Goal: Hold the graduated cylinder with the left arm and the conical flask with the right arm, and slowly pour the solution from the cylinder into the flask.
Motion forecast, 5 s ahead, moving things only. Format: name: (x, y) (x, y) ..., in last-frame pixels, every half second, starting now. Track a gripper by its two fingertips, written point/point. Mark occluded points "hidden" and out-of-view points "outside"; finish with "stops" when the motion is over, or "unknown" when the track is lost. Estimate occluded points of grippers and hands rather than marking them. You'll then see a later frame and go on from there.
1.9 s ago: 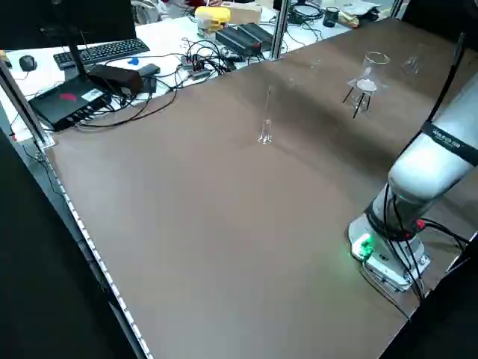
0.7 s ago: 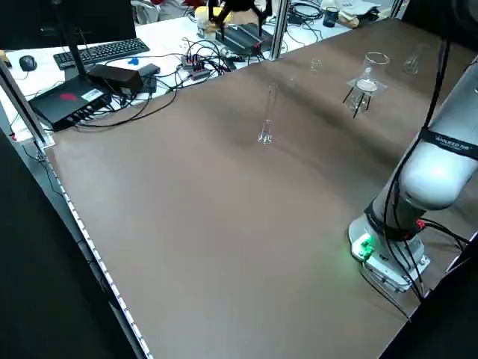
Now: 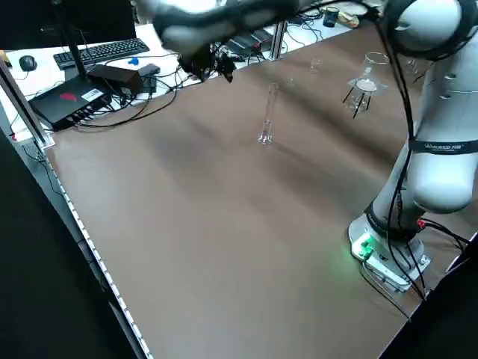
glass graduated cylinder: (269, 114) (269, 114) (269, 114) (269, 114) (269, 114) (269, 114) (269, 114) (269, 114) (269, 114) (269, 113) (270, 100)
robot's left gripper: (231, 78)/(205, 77) (231, 106)/(211, 99) (249, 123)/(234, 111) (268, 113)/(255, 99) (273, 110)/(261, 96) (276, 113)/(264, 100) (279, 109)/(270, 101) (277, 109)/(270, 101) (276, 108)/(270, 103) (275, 107)/(270, 102) (275, 94)/(270, 89)
robot's right gripper: outside outside (437, 8)/(457, 6) (430, 22)/(449, 24) (424, 31)/(440, 35) (419, 39)/(435, 44) (418, 44)/(432, 50) (415, 46)/(429, 51) (415, 46)/(427, 51) (416, 47)/(424, 51) (416, 48)/(422, 50)

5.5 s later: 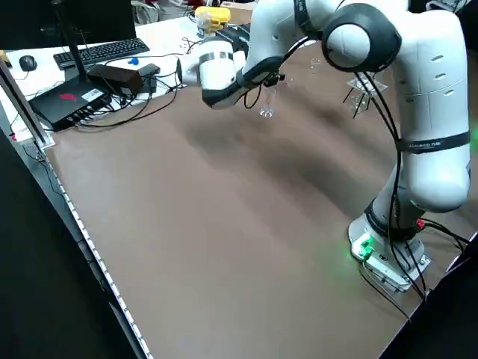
glass graduated cylinder: (272, 87) (283, 73) (295, 60) (307, 53) (320, 52) (330, 52) (341, 52) (347, 53) stops
glass conical flask: hidden hidden (415, 16) (419, 12) (425, 7) (427, 6) (430, 6) (430, 7) (429, 11) stops
robot's left gripper: (282, 77)/(277, 73) (294, 54)/(289, 50) (311, 42)/(305, 39) (324, 37)/(317, 34) (337, 40)/(329, 37) (352, 41)/(345, 39) (360, 43)/(353, 41) (364, 46)/(356, 43) (364, 48)/(357, 45) (364, 52)/(357, 49) (361, 55)/(354, 51)
robot's right gripper: (414, 36)/(420, 39) (416, 11)/(423, 14) (413, 4)/(421, 5) outside outside (413, 4)/(422, 4) outside/(424, 1) (415, 4)/(424, 6) (412, 13)/(421, 15) stops

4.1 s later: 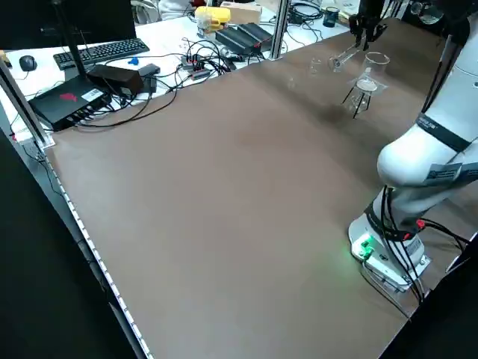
robot's left gripper: (363, 49)/(356, 46) (363, 53)/(355, 50) (362, 56)/(355, 53) (360, 56)/(354, 53) (362, 59)/(355, 55) (365, 60)/(359, 56) (367, 60)/(360, 56) stops

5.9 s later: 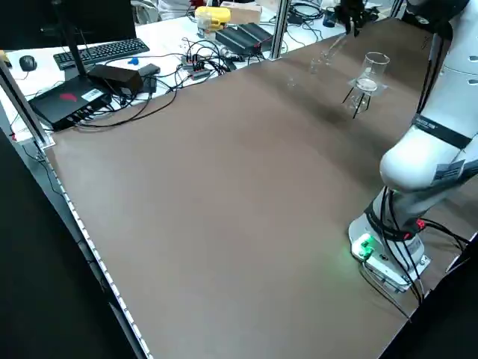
glass graduated cylinder: (338, 43) (309, 48) (281, 52) (268, 69) (260, 88) (256, 103) (255, 109) (255, 115) stops
robot's left gripper: (355, 35)/(347, 33) (335, 21)/(328, 20) (298, 30)/(291, 27) (278, 54)/(273, 50) (267, 78)/(261, 73) (261, 97)/(255, 92) (261, 106)/(255, 102) (261, 108)/(256, 104) (262, 114)/(250, 103) (252, 121)/(237, 108) (237, 89)/(221, 75)
robot's right gripper: (408, 12)/(417, 15) (403, 19)/(411, 22) (393, 28)/(401, 32) (387, 35)/(395, 39) (385, 41)/(392, 46) (382, 46)/(389, 51) (381, 48)/(388, 53) (381, 49)/(388, 54) (381, 48)/(388, 53) (381, 39)/(388, 44) (384, 30)/(392, 34)

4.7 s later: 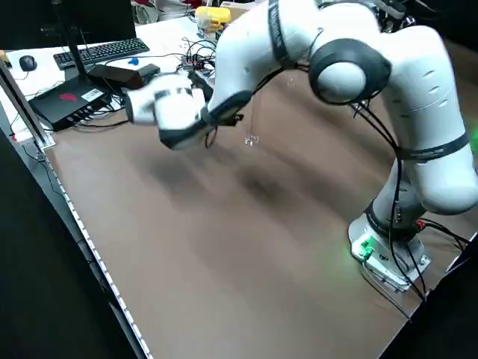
glass conical flask: hidden hidden hidden (408, 7) (411, 20) (415, 36) (417, 51) (416, 58) stops
robot's left gripper: (241, 116)/(226, 101) (246, 64)/(228, 51) (284, 21)/(257, 19) (310, 13)/(279, 15) (319, 12)/(290, 15) (322, 12)/(299, 16) (310, 21)/(287, 24) (306, 23)/(284, 27) (297, 19)/(276, 23) stops
robot's right gripper: (383, 35)/(390, 40) (385, 22)/(393, 26) outside outside (408, 9)/(415, 10) (416, 25)/(423, 27) (416, 40)/(424, 41) (415, 47)/(422, 49) (416, 48)/(423, 50) (414, 46)/(429, 50) (415, 37)/(433, 39)

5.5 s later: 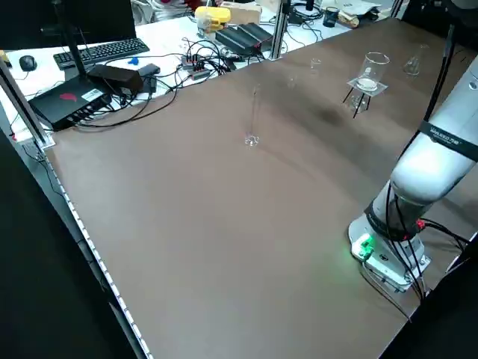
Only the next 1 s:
robot's right gripper: (422, 14)/(441, 14) outside outside

